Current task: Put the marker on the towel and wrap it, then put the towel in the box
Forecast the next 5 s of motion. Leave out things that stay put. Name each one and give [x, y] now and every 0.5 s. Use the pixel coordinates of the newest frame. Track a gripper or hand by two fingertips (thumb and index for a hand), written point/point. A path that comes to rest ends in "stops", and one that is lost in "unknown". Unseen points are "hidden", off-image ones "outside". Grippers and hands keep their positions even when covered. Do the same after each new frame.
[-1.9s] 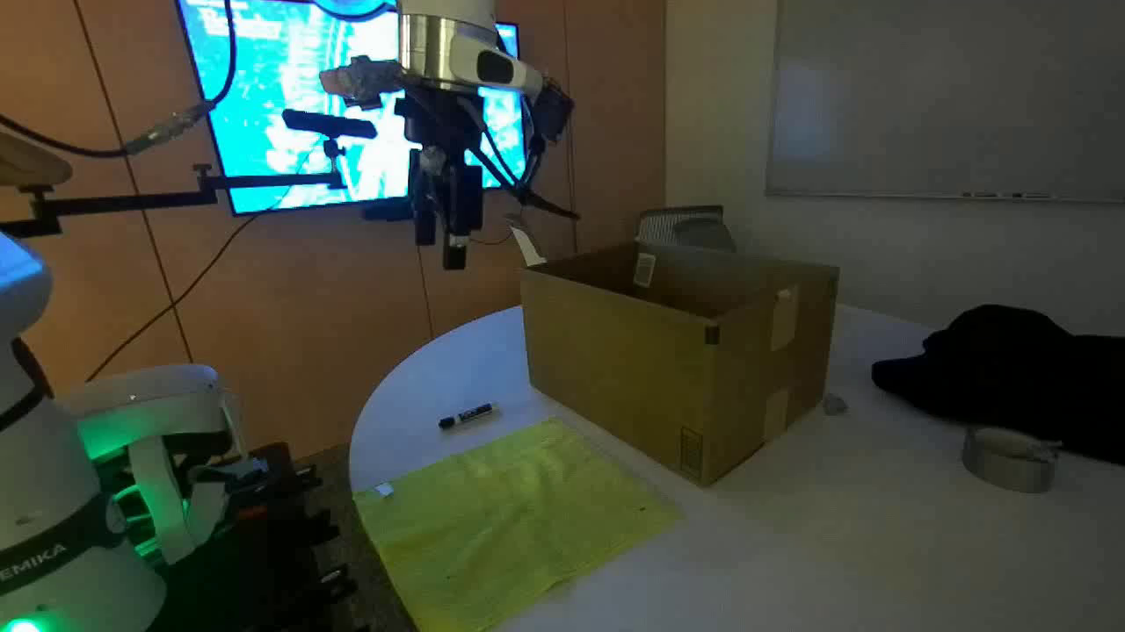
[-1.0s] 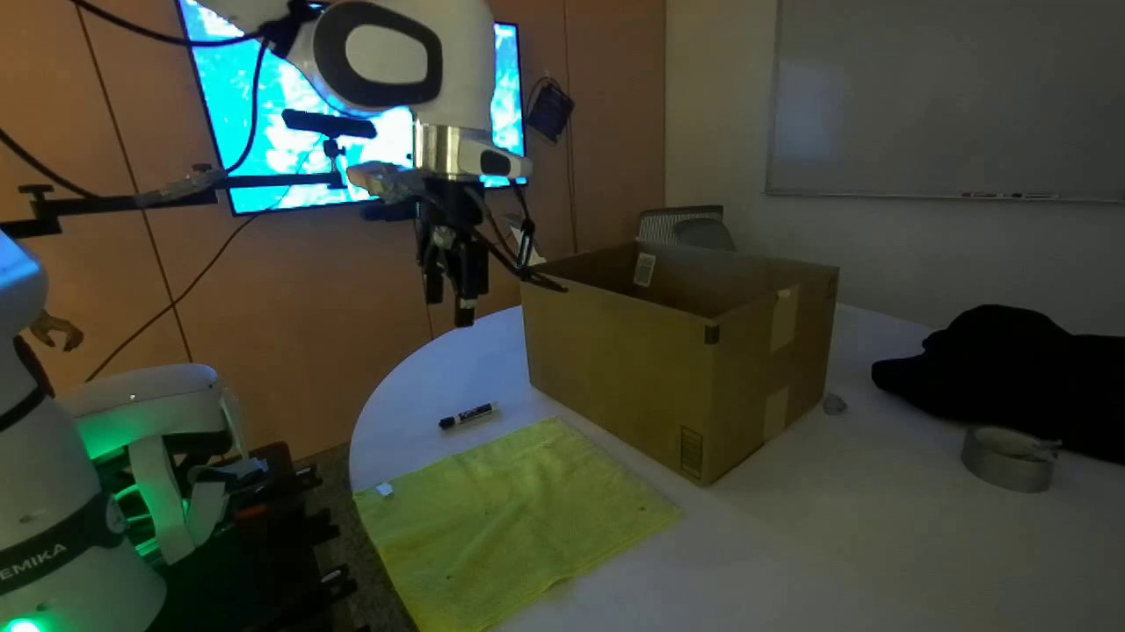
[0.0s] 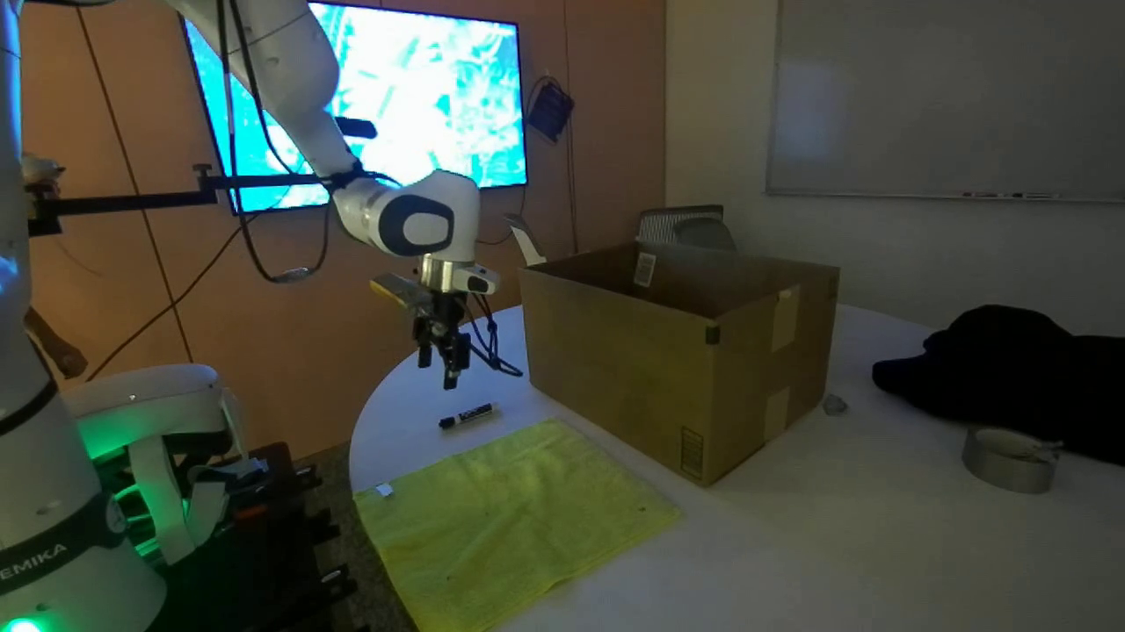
black and white marker: [468, 416] [468, 416] [468, 416] [468, 416] [468, 416] [468, 416] [467, 416] [467, 414] [478, 441] [489, 467] [499, 490]
gripper: [451, 388]/[426, 368] [459, 402]/[435, 381] [459, 410]/[434, 393] [477, 415]/[451, 400] [484, 424]/[458, 409] [483, 423]/[460, 410] [472, 421]/[464, 416] [469, 417]/[464, 415] [484, 428]/[479, 424] [503, 471]/[498, 467] [501, 500]/[497, 495]

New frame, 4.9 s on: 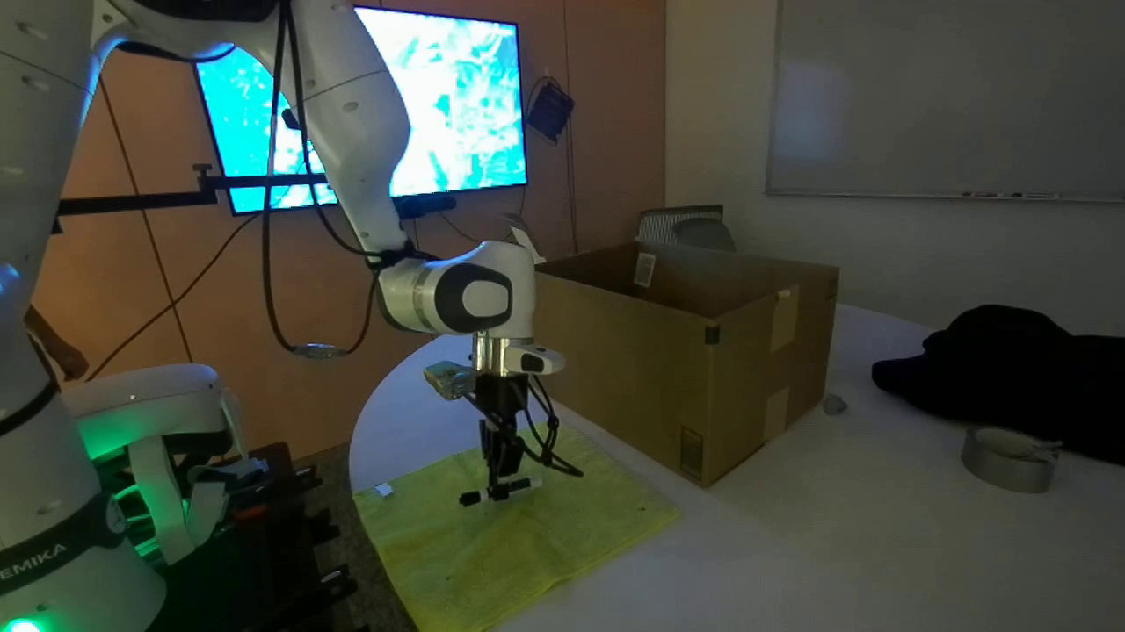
gripper: [502, 498]/[497, 493] [503, 503]/[496, 494] [515, 492]/[497, 472] [502, 469]/[480, 447] [483, 467]/[456, 445] [481, 473]/[451, 452] [478, 472]/[456, 456] [470, 470]/[465, 467] [473, 467]/[468, 463] [480, 461]/[476, 457] [496, 479]/[492, 474]

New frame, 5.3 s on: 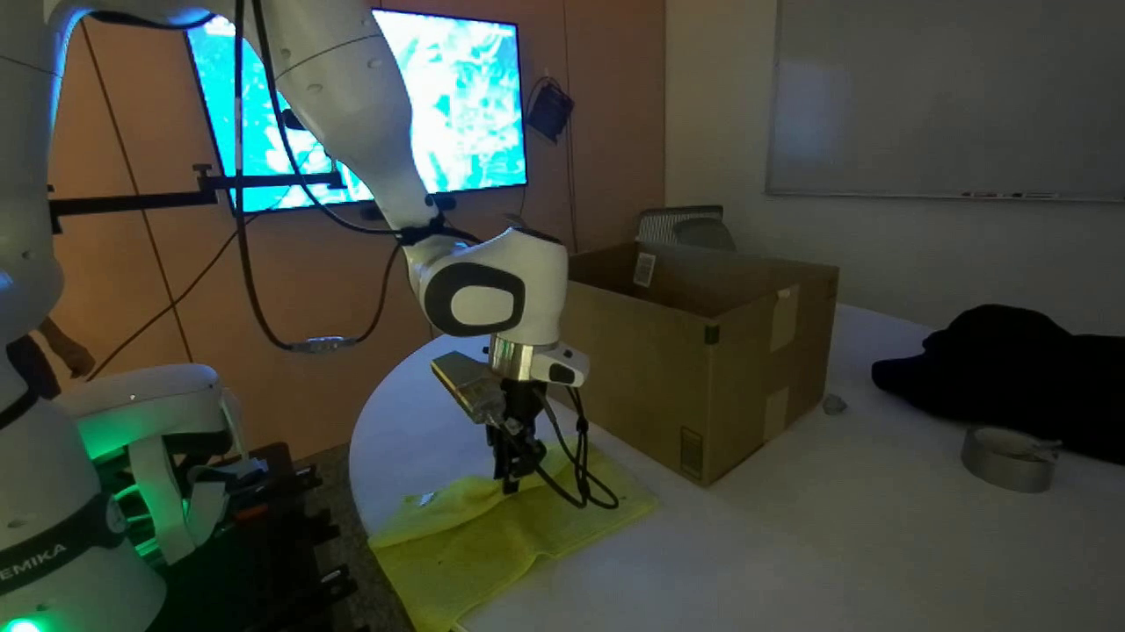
yellow towel: [496, 527] [496, 528] [496, 528] [496, 528] [496, 530] [497, 533] [496, 531] [494, 526] [490, 518] [479, 503] [467, 496]
human hand on the right: [70, 370]/[81, 376] [64, 373]/[75, 379] [54, 375]/[65, 381] [46, 374]/[56, 380] [44, 375]/[54, 381] [44, 375]/[54, 382] [51, 375]/[61, 382] [61, 374]/[72, 380] [69, 374]/[79, 379] stops
gripper: [511, 492]/[502, 481] [527, 505]/[502, 474] [545, 520]/[517, 480] [547, 555]/[517, 509] [553, 585]/[519, 537] [552, 589]/[524, 550] [548, 582]/[524, 551] [533, 553]/[516, 536] [514, 511]/[510, 508] [505, 482]/[501, 479] [472, 474]/[469, 472]

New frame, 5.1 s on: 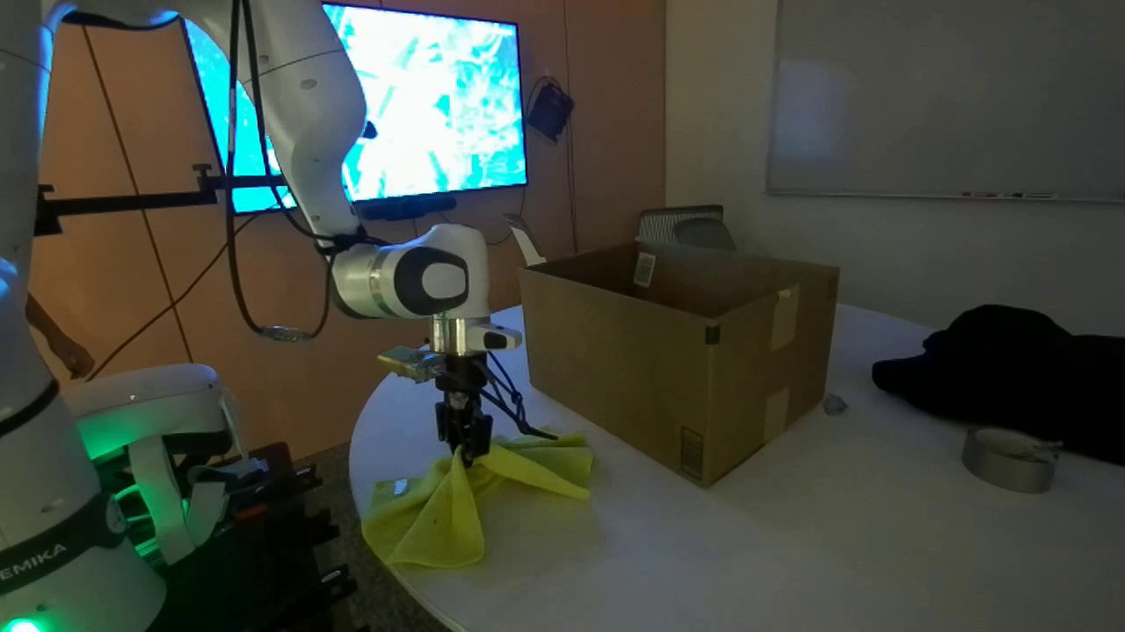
yellow towel: [466, 495] [459, 477] [462, 464] [466, 454] [464, 445] [459, 438] [453, 432] stops
human hand on the right: [70, 372]/[81, 377] [70, 372]/[81, 377] [70, 372]/[81, 377] [72, 372]/[82, 377] [77, 372]/[87, 377] [88, 369]/[99, 372] [100, 364]/[111, 367] [105, 363]/[116, 365] [107, 364]/[117, 366] [108, 365]/[119, 367] [93, 364]/[104, 366]
gripper: [468, 472]/[464, 471] [441, 442]/[439, 439] [449, 426]/[448, 424] [460, 432]/[459, 429] [463, 417]/[453, 401] [444, 391]/[421, 367] [433, 383]/[408, 362] [452, 422]/[428, 413] [453, 418]/[430, 414] [449, 406]/[427, 402] [414, 413]/[395, 400]

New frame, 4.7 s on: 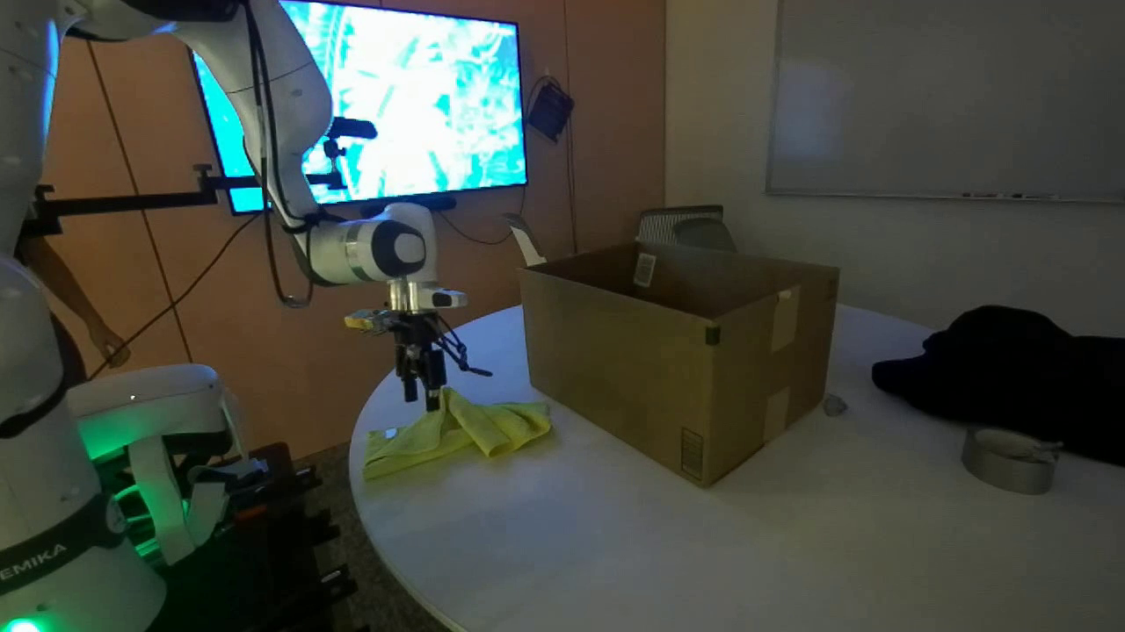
yellow towel: [452, 432] [452, 432] [452, 432] [452, 432] [452, 432] [452, 432] [452, 432] [452, 432] [453, 432] [461, 430] [477, 422]
human hand on the right: [109, 365]/[119, 367] [79, 364]/[90, 365] [78, 361]/[89, 363] [79, 359]/[89, 361] [77, 358]/[87, 361] [76, 358]/[86, 362] [77, 358]/[87, 360] [77, 358]/[88, 360] [76, 361]/[87, 364] [79, 363]/[89, 365] [86, 361]/[96, 363]
gripper: [434, 409]/[413, 401] [400, 418]/[381, 403] [376, 448]/[361, 427] [378, 463]/[365, 437] [379, 478]/[368, 450] [374, 487]/[364, 462] [380, 482]/[369, 455] [384, 478]/[376, 455] [386, 469]/[384, 463] [390, 462]/[389, 458] [424, 420]/[422, 416]

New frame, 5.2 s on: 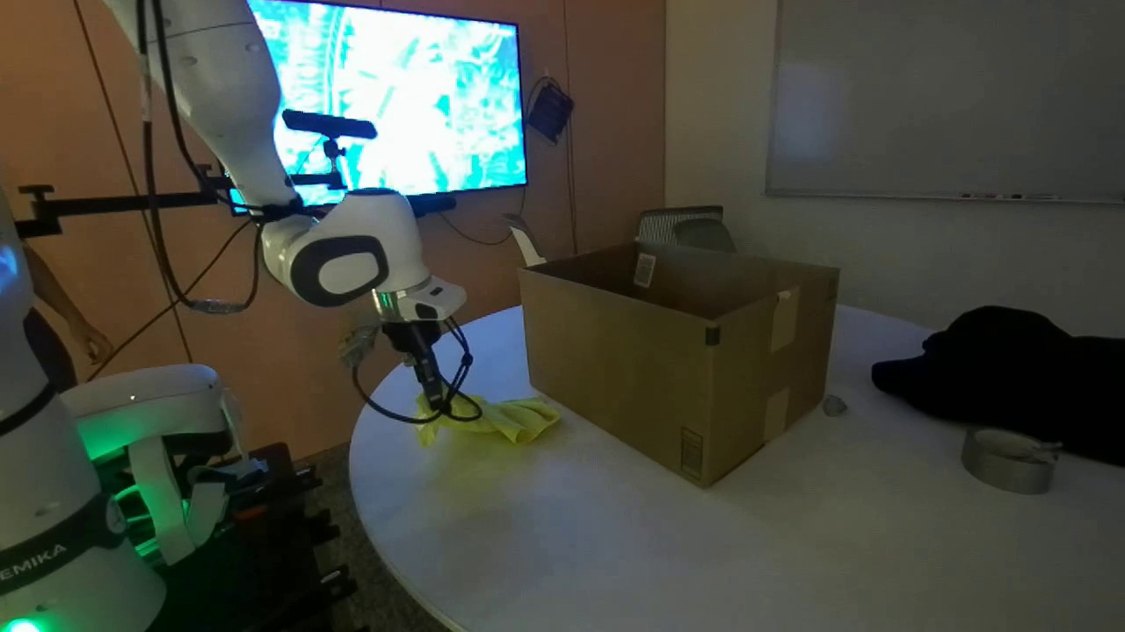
yellow towel: [485, 418] [497, 403] [510, 391] [516, 402] [517, 399] [516, 391] stops
human hand on the left: outside outside outside outside outside outside outside [77, 133]/[103, 137] [85, 155]/[103, 161] [83, 165]/[93, 173] [88, 169]/[98, 177]
gripper: [438, 407]/[437, 403] [468, 376]/[467, 373] [490, 354]/[489, 350] [504, 385]/[504, 381] [510, 382]/[510, 373] [494, 351]/[487, 328] [495, 329]/[477, 310] [496, 337]/[466, 327] [515, 359]/[481, 354] [516, 362]/[493, 347] [528, 370]/[509, 352]

